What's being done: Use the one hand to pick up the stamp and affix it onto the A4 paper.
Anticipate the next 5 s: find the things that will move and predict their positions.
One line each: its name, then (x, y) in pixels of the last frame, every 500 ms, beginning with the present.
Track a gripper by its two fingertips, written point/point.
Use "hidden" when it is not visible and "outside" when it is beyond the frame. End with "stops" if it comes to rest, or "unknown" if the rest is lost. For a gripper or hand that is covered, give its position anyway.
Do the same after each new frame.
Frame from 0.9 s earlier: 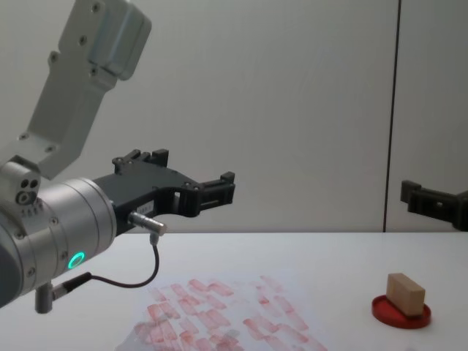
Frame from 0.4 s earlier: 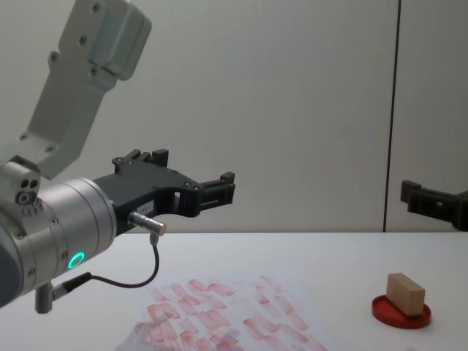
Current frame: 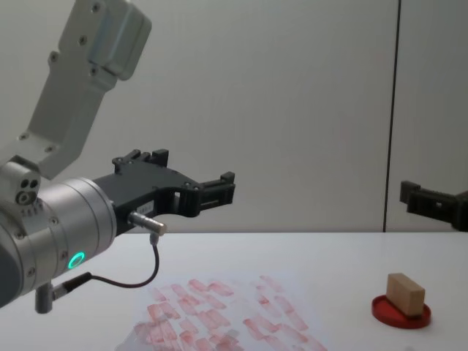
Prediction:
wooden block stamp: (406, 295) (406, 295) (406, 295) (406, 295) (406, 295) (408, 295) (388, 272) (353, 241) (300, 248) (271, 281) (255, 296)
robot's right gripper: (401, 192)/(466, 180) (387, 213)/(453, 205) (378, 239)/(442, 234) (371, 267)/(434, 263) (381, 279)/(423, 277) (398, 286)/(414, 285) (398, 279)/(412, 278) (344, 229)/(358, 228) (291, 239)/(304, 238) (262, 274)/(275, 273) (247, 291)/(260, 289)

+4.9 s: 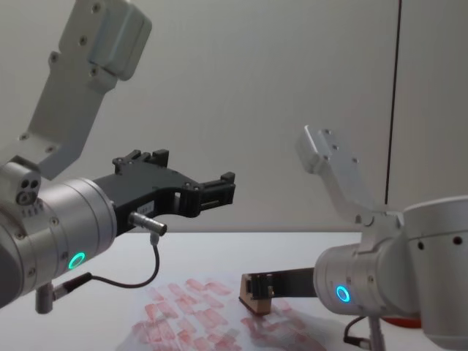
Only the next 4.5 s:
wooden block stamp: (255, 294) (256, 301) (261, 293) (269, 278) (286, 203) (339, 195) (367, 235) (396, 276) (399, 287) (400, 290)
white paper with red marks: (224, 320) (225, 326) (231, 319) (238, 309) (238, 315) stops
robot's right gripper: (248, 287)/(261, 285) (251, 302)/(264, 300) (254, 303)/(267, 301) (261, 269)/(274, 267) (278, 195)/(291, 194) (336, 194)/(350, 193) (378, 243)/(392, 243) (388, 272)/(402, 271) (375, 280)/(408, 279) (361, 252)/(420, 249)

